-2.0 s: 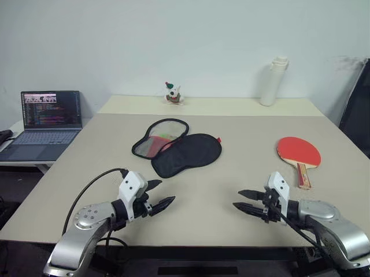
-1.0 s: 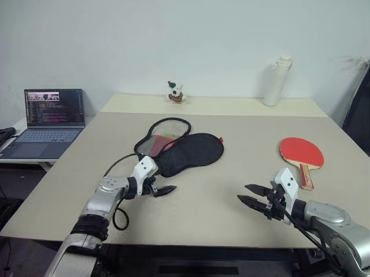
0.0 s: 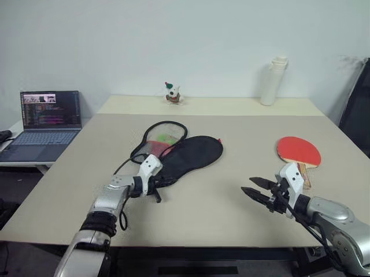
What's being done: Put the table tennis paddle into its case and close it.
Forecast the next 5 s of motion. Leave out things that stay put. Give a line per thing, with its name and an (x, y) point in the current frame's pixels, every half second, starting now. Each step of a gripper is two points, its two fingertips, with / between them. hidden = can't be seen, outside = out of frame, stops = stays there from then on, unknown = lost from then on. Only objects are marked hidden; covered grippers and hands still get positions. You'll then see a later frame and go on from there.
red table tennis paddle: (299, 156) (299, 156) (295, 155) (297, 154) (288, 152) (290, 152) (293, 153) (292, 152) (291, 152) stops
red and black paddle case: (176, 152) (199, 152) (197, 152) (197, 152) (190, 153) (192, 153) (209, 160) (214, 161) (219, 162) stops
green plush zipper charm: (165, 140) (177, 141) (174, 141) (175, 140) (168, 141) (169, 141) (183, 144) (186, 145) stops
left gripper: (175, 178)/(177, 181) (214, 175)/(216, 177) (195, 174)/(209, 184) (161, 163)/(172, 174) (158, 162)/(169, 173) (162, 162)/(173, 171) (177, 166)/(188, 177) (183, 165)/(193, 178) (187, 164)/(195, 178) (189, 160)/(197, 174) (188, 160)/(196, 175)
right gripper: (249, 178)/(240, 188) (254, 177)/(246, 186) (251, 172)/(242, 180) (227, 168)/(212, 174) (209, 167)/(199, 173) (207, 174)/(205, 176) (245, 175)/(244, 178) (253, 167)/(252, 170) (258, 159)/(257, 162) (289, 161)/(278, 165) (291, 162)/(281, 164)

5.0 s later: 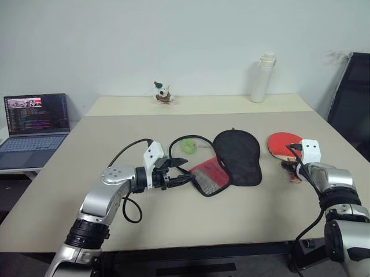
red table tennis paddle: (288, 152) (285, 126) (255, 132) (239, 148) stops
red and black paddle case: (217, 162) (217, 161) (216, 161) (217, 161) (217, 161) (219, 161) (219, 161) (225, 159) (234, 156) (239, 155) (239, 155)
left gripper: (188, 160)/(196, 175) (181, 167)/(190, 181) (180, 168)/(189, 182) (181, 167)/(190, 182) (180, 168)/(190, 182) (166, 173)/(172, 181) (178, 169)/(180, 172) (194, 159)/(195, 161) (209, 145)/(210, 147) (205, 144)/(206, 146) (188, 150)/(188, 152)
right gripper: (291, 162)/(281, 164) (290, 141)/(281, 144) (263, 148)/(254, 151) (247, 162)/(238, 165) (247, 158)/(233, 160) (246, 149)/(230, 157) (249, 152)/(233, 163) (260, 153)/(243, 164) (273, 151)/(255, 160) (275, 149)/(257, 155) (264, 157)/(248, 161)

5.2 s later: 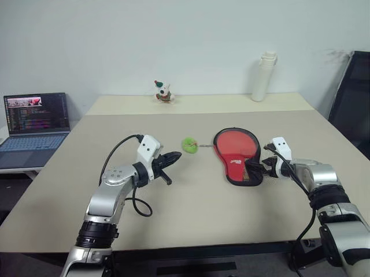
red table tennis paddle: (238, 150) (229, 153) (212, 170) (207, 184) (208, 185) stops
red and black paddle case: (239, 155) (230, 158) (213, 176) (209, 192) (210, 194) stops
green plush zipper charm: (190, 145) (185, 146) (184, 149) (182, 158) (183, 158) (184, 158) (183, 158) (186, 158) (185, 158) (187, 155) (192, 148)
left gripper: (181, 152)/(182, 155) (176, 164)/(177, 165) (170, 187)/(171, 189) (167, 194)/(167, 196) (165, 192)/(165, 194) (169, 181)/(169, 184) (172, 169)/(174, 172) (172, 158)/(179, 163) (172, 150)/(186, 159) (178, 154)/(189, 162) (185, 149)/(192, 154)
right gripper: (260, 160)/(245, 163) (240, 166)/(236, 169) (221, 184)/(217, 187) (219, 201)/(215, 204) (220, 203)/(216, 207) (223, 187)/(215, 196) (221, 168)/(207, 180) (210, 178)/(196, 190) stops

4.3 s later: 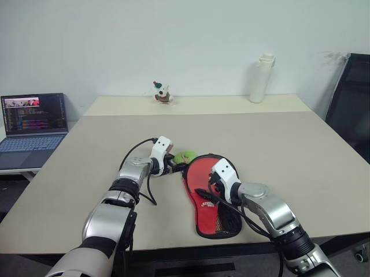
green plush zipper charm: (185, 158) (190, 151) (195, 144) (207, 143) (225, 150) (243, 158) (236, 154) (237, 153) (236, 152) (234, 152) (232, 152)
left gripper: (175, 156)/(188, 166) (182, 151)/(191, 157) (189, 146)/(193, 149) (203, 146)/(205, 148) (222, 151)/(224, 153) (242, 156)/(244, 158) (220, 137)/(228, 140) (215, 147)/(223, 152) (213, 164)/(219, 173) (211, 174)/(216, 185) (213, 175)/(219, 185)
right gripper: (209, 178)/(194, 190) (208, 178)/(195, 188) (208, 177)/(195, 187) (207, 180)/(194, 191) (206, 185)/(194, 196) (205, 190)/(193, 201) (206, 189)/(192, 199) (221, 174)/(208, 184) (235, 158)/(225, 164) (240, 151)/(233, 155) (233, 156)/(231, 159)

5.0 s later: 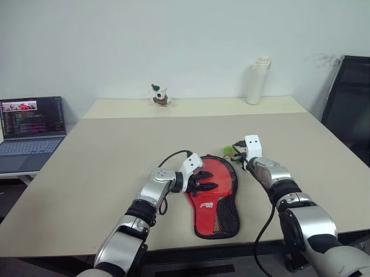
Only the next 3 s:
red table tennis paddle: (210, 186) (215, 188) (219, 189) (220, 189) (220, 189) (216, 187) (215, 186)
red and black paddle case: (212, 195) (216, 196) (220, 197) (222, 198) (222, 198) (218, 196) (217, 195)
green plush zipper charm: (232, 152) (247, 181) (261, 211) (262, 234) (248, 253) (242, 256) (243, 256)
left gripper: (213, 175)/(219, 185) (217, 175)/(222, 186) (222, 176)/(226, 186) (223, 176)/(228, 186) (222, 175)/(228, 186) (205, 177)/(210, 188) (182, 174)/(188, 185)
right gripper: (233, 156)/(231, 159) (248, 185)/(246, 189) (264, 215)/(261, 219) (267, 240)/(263, 245) (255, 263)/(251, 267) (258, 202)/(254, 208) (260, 163)/(256, 170)

